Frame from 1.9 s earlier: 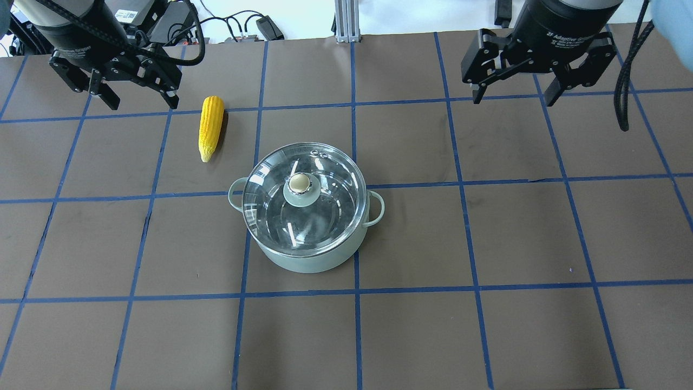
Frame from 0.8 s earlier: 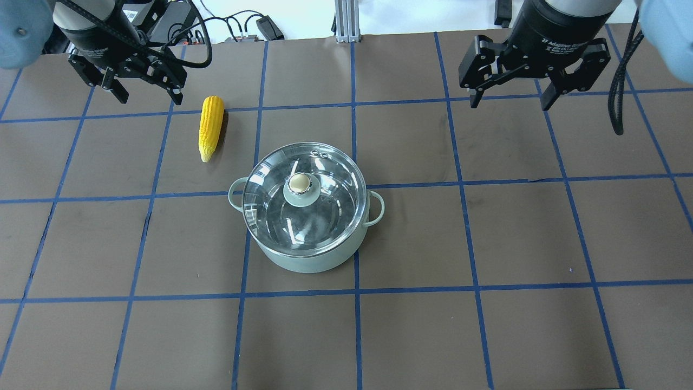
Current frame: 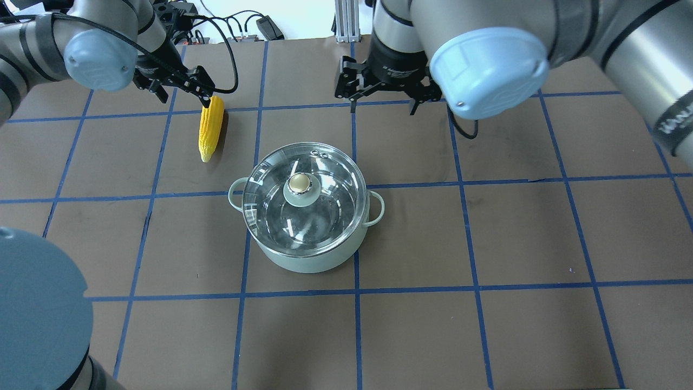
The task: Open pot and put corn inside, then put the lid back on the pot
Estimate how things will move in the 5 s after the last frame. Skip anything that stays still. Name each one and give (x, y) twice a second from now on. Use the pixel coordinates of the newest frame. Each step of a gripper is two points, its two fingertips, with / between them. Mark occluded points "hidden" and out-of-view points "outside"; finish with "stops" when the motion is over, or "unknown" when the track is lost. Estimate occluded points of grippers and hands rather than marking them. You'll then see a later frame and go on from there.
yellow corn cob: (211, 128) (211, 128) (211, 128) (210, 127) (209, 127) (206, 126) (198, 121) (190, 116) (182, 109) (225, 94) (286, 121)
glass pot lid: (304, 199) (304, 199) (304, 199) (304, 199) (304, 199) (309, 196) (335, 177) (361, 159) (407, 139) (500, 150) (507, 155)
robot's left gripper: (167, 100)/(206, 104) (184, 112)/(219, 116) (183, 126)/(215, 130) (182, 129)/(215, 129) (181, 129)/(215, 126) (186, 130)/(220, 125) (193, 135)/(221, 130) (196, 129)/(211, 127) (179, 115)/(193, 114) (220, 103)/(235, 101) (283, 136)/(298, 137)
robot's right gripper: (358, 107)/(413, 109) (291, 141)/(341, 148) (283, 165)/(330, 171) (285, 173)/(327, 176) (288, 176)/(324, 178) (290, 178)/(318, 180) (292, 178)/(315, 180) (305, 148)/(330, 150) (399, 110)/(429, 112) (485, 120)/(519, 119) (492, 126)/(526, 124)

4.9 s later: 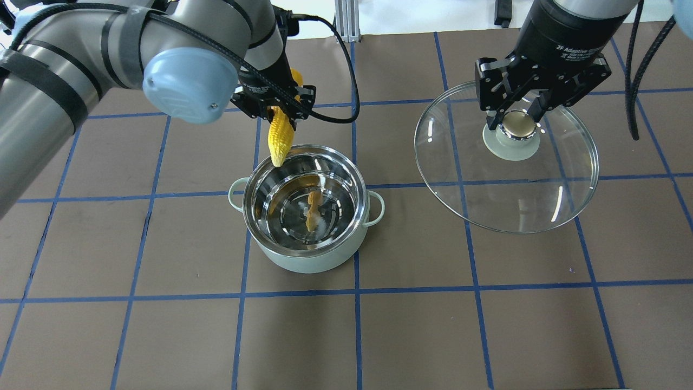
yellow corn cob: (285, 117) (292, 155) (298, 190) (305, 201) (308, 207) stops
glass pot lid: (507, 155) (506, 157) (506, 159) (505, 159) (505, 159) (507, 159) (495, 158) (392, 169) (333, 183) (306, 189) (303, 193)
robot's left gripper: (279, 129)/(295, 130) (290, 174)/(305, 176) (290, 196)/(305, 197) (286, 195)/(308, 197) (266, 177)/(311, 180) (193, 121)/(241, 117) (116, 97)/(168, 90) (93, 90)/(149, 83) (90, 88)/(146, 83) (88, 88)/(146, 83) (84, 88)/(143, 84)
robot's right gripper: (492, 125)/(526, 124) (492, 127)/(526, 126) (491, 129)/(525, 128) (490, 129)/(525, 128) (490, 130)/(524, 129) (492, 130)/(526, 128) (483, 129)/(517, 129) (366, 144)/(396, 146) (299, 160)/(324, 163) (293, 162)/(317, 164) (291, 172)/(314, 174)

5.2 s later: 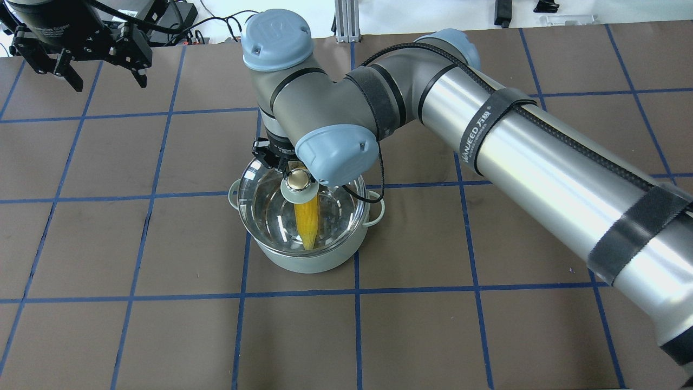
robot's left gripper: (84, 88)/(143, 84) (83, 90)/(142, 86) (85, 91)/(144, 87) (87, 92)/(145, 88) (87, 93)/(145, 89) (86, 92)/(145, 88) (103, 89)/(161, 86) (139, 90)/(196, 91) (150, 90)/(206, 91) stops
robot's right gripper: (289, 175)/(313, 177) (291, 177)/(314, 179) (291, 177)/(315, 179) (292, 178)/(315, 180) (282, 166)/(325, 171) (328, 119)/(382, 128) (453, 85)/(516, 98) (484, 90)/(550, 95) (476, 98)/(542, 101) (464, 107)/(529, 108) (464, 109)/(529, 109)

